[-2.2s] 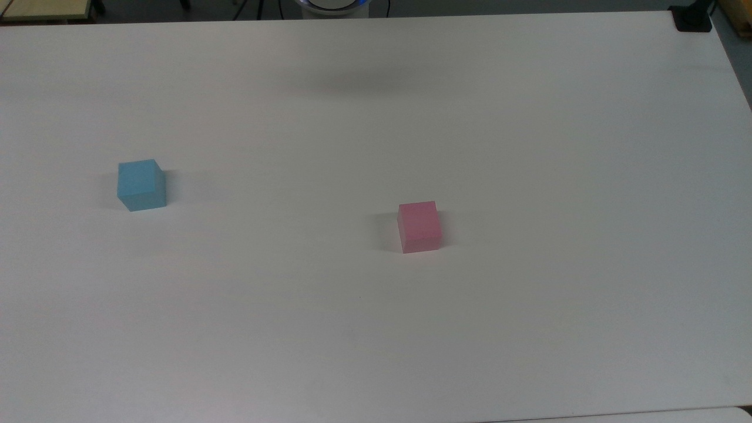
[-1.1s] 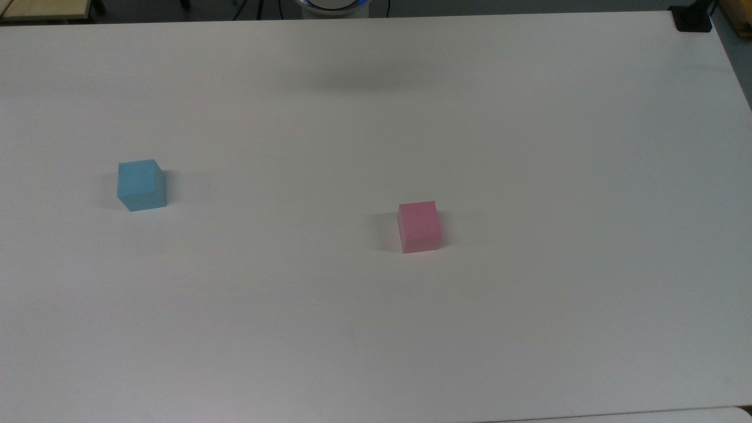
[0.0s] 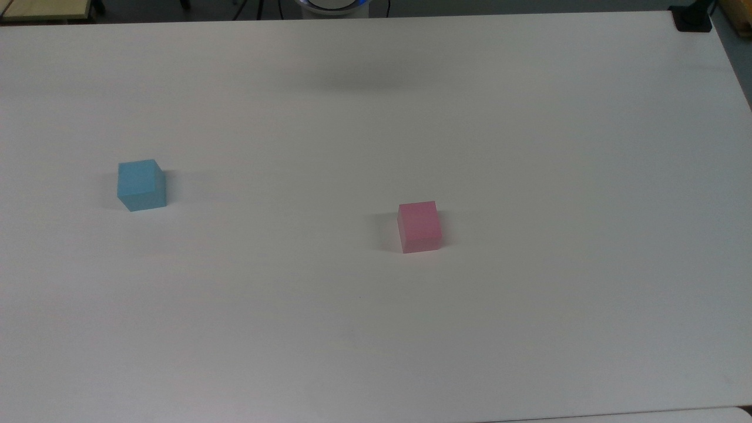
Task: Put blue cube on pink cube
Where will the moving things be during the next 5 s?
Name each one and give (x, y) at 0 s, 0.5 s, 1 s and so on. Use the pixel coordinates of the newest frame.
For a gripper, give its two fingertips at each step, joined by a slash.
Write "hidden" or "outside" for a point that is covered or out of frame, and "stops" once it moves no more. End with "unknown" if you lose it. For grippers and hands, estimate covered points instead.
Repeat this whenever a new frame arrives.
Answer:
blue cube: (142, 184) (142, 184) (142, 184) (142, 184) (142, 184) (142, 184) (142, 184) (142, 184) (142, 184) (145, 186) (171, 179)
gripper: outside outside outside outside (108, 41)/(172, 27) (86, 124)/(144, 115) (91, 158)/(146, 150) (108, 190)/(161, 184) (114, 192)/(167, 186) (129, 193)/(167, 188) (148, 192)/(182, 189)

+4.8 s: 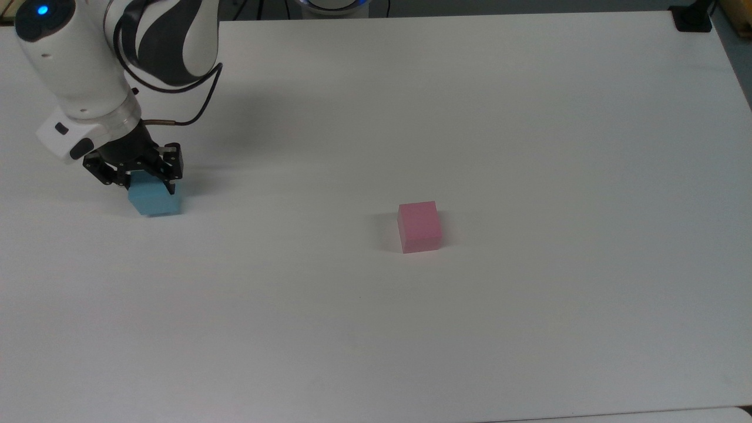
blue cube: (154, 190) (213, 155) (302, 138) (347, 132) (393, 170) (418, 199) (426, 204) (424, 207) stops
gripper: (139, 196)/(172, 193) (196, 161)/(231, 158) (287, 139)/(326, 140) (331, 132)/(371, 132) (375, 173)/(413, 175) (400, 202)/(436, 203) (410, 208)/(445, 209) (407, 212)/(442, 213) (401, 213)/(444, 215) (391, 210)/(447, 215) (324, 118)/(387, 134)

